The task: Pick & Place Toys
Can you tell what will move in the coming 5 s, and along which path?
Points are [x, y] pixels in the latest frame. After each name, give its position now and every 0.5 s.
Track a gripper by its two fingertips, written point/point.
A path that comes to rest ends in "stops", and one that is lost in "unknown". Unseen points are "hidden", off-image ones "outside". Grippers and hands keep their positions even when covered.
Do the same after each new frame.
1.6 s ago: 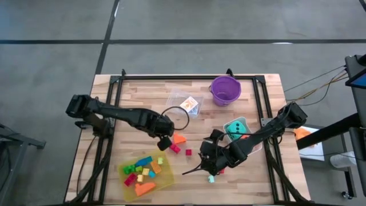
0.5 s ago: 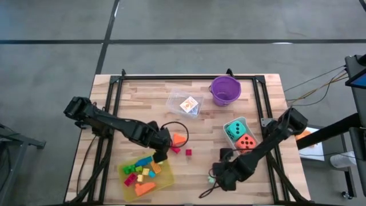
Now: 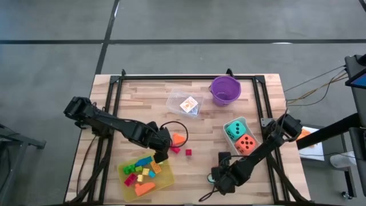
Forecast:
wide red block: hidden hidden [204, 150] [195, 144] [193, 143] [192, 141] [192, 141] [190, 142] [183, 151] [169, 164] hidden
robot's left gripper: [161, 136]/[166, 149] [166, 139]/[170, 152] [185, 140]/[190, 153] [190, 137]/[196, 149] [192, 135]/[198, 146] [195, 139]/[198, 145] [195, 140]/[197, 144] [194, 140]/[196, 144] [182, 146]/[184, 151] [165, 167]/[165, 172] [164, 171]/[165, 177]
robot's right gripper: [221, 175]/[220, 165] [219, 170]/[219, 164] [204, 152]/[206, 146] [193, 148]/[195, 141] [192, 148]/[193, 141] [191, 146]/[193, 140] [191, 149]/[192, 142] [190, 153]/[193, 138] [190, 155]/[193, 140] stops

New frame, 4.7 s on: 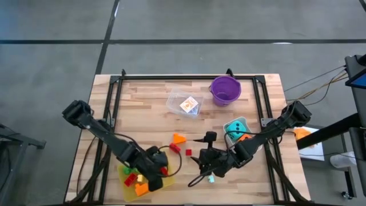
robot's left gripper: [165, 169]/[165, 175] [164, 171]/[165, 176] [167, 174]/[168, 179] [168, 173]/[168, 178] [167, 171]/[168, 180] [165, 168]/[166, 181] [164, 166]/[166, 179] [161, 158]/[164, 172] [161, 151]/[165, 165] [172, 141]/[171, 155] [179, 143]/[176, 155]

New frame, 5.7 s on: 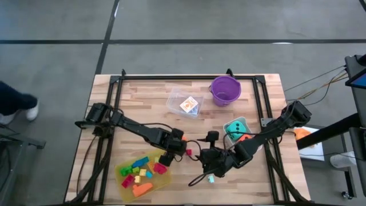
robot's left gripper: [179, 145]/[175, 155] [179, 145]/[174, 155] [179, 146]/[174, 156] [178, 147]/[175, 153] [178, 147]/[175, 152] [178, 147]/[176, 151] [178, 147]/[176, 150] [177, 145]/[175, 149] [159, 154]/[158, 158] [141, 169]/[142, 173] [134, 174]/[137, 176]

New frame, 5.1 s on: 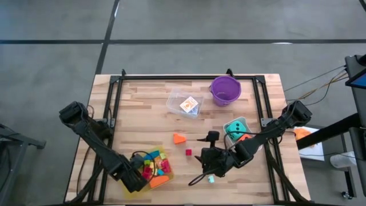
robot's left gripper: [134, 174]/[137, 177] [134, 173]/[136, 175] [135, 171]/[137, 174] [135, 170]/[138, 173] [135, 172]/[138, 176] [134, 172]/[139, 176] [132, 175]/[138, 181] [141, 164]/[145, 171] [149, 149]/[152, 159] [151, 149]/[153, 158] [154, 149]/[155, 159]
robot's right gripper: [195, 155]/[197, 140] [195, 155]/[197, 140] [195, 156]/[197, 140] [195, 156]/[197, 140] [195, 156]/[197, 140] [195, 156]/[197, 140] [195, 155]/[197, 140] [192, 152]/[199, 140] [210, 164]/[219, 153] [210, 181]/[222, 172] [208, 183]/[220, 174]

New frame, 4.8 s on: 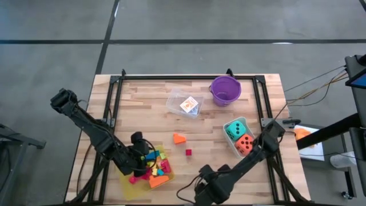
small light teal block: hidden hidden hidden hidden hidden hidden hidden hidden [181, 160] [179, 156] [177, 152]
robot's left gripper: [153, 149]/[155, 159] [154, 149]/[155, 159] [154, 149]/[155, 159] [154, 149]/[155, 159] [154, 149]/[155, 159] [157, 151]/[157, 162] [165, 156]/[165, 167] [173, 155]/[173, 162] [174, 156]/[175, 160] [177, 151]/[179, 155] [179, 151]/[181, 155]
robot's right gripper: [207, 183]/[218, 174] [208, 184]/[219, 175] [208, 183]/[218, 173] [207, 184]/[215, 176] [209, 181]/[212, 179] [202, 180]/[204, 178] [188, 176]/[190, 173] [183, 168]/[183, 165] [180, 160]/[181, 156] [178, 155]/[178, 152] [176, 154]/[177, 150]

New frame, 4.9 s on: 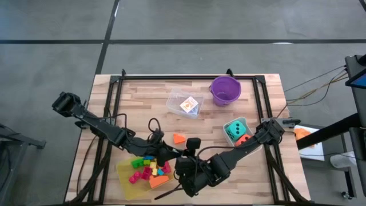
robot's left gripper: [179, 151]/[181, 155] [179, 152]/[181, 155] [177, 154]/[179, 157] [158, 153]/[159, 156] [140, 158]/[143, 161] [130, 167]/[133, 171] [126, 166]/[129, 170] [127, 166]/[129, 170] [128, 168]/[131, 172] [127, 166]/[132, 175] [125, 166]/[131, 177]
robot's right gripper: [176, 154]/[177, 150] [175, 155]/[176, 150] [175, 161]/[177, 151] [178, 162]/[180, 151] [183, 161]/[188, 152] [184, 154]/[190, 147] stops

